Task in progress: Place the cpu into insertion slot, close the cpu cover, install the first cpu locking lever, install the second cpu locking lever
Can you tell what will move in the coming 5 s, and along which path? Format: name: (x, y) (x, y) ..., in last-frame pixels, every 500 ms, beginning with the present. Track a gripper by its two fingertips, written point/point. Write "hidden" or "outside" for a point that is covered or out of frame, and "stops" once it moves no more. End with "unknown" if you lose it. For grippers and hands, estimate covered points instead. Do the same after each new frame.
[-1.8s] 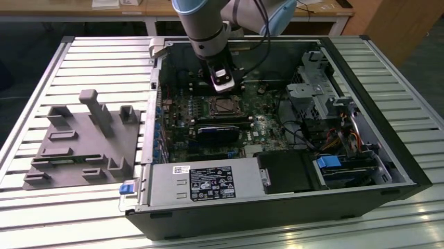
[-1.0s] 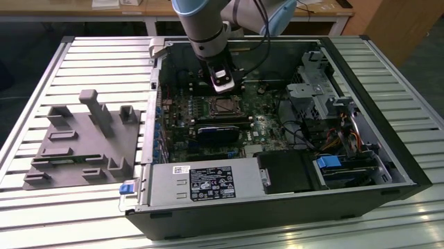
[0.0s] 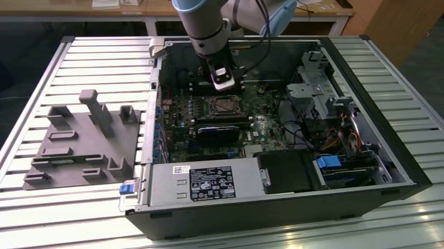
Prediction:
gripper: (229, 92)/(229, 92) (229, 88)/(229, 88) (229, 86)/(229, 86) (229, 87)/(229, 87) (227, 89)/(227, 89) (227, 91)/(227, 91) (226, 93)/(226, 93) (226, 95)/(226, 95) (226, 97)/(226, 97) (227, 99)/(227, 99) (227, 101)/(227, 101)

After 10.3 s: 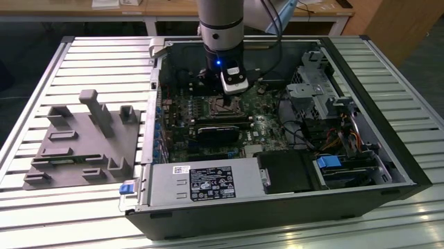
gripper: (229, 104)/(229, 104) (229, 105)/(229, 105) (230, 107)/(230, 107) (229, 108)/(229, 108) (229, 108)/(229, 108) (227, 108)/(227, 108) (226, 109)/(226, 109) (225, 110)/(225, 110) (223, 110)/(223, 110) (221, 111)/(221, 111) (220, 112)/(220, 112)

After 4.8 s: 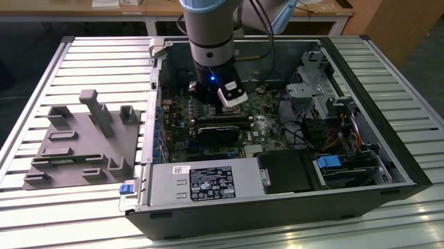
gripper: (220, 112)/(220, 112) (220, 112)/(220, 112) (219, 112)/(219, 112) (218, 112)/(218, 112) (217, 113)/(217, 113) (215, 113)/(215, 113) (215, 114)/(214, 114) (214, 113)/(214, 113) (212, 113)/(212, 113) stops

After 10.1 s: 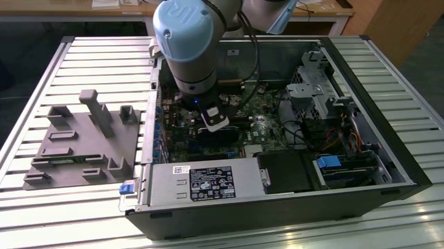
gripper: (207, 115)/(206, 115) (206, 116)/(206, 116) (206, 116)/(206, 116) (206, 115)/(206, 115) (206, 112)/(206, 112) (206, 110)/(206, 110) (208, 110)/(208, 110) (213, 111)/(213, 111) (220, 111)/(219, 111) (224, 111)/(224, 111) (225, 111)/(225, 111)

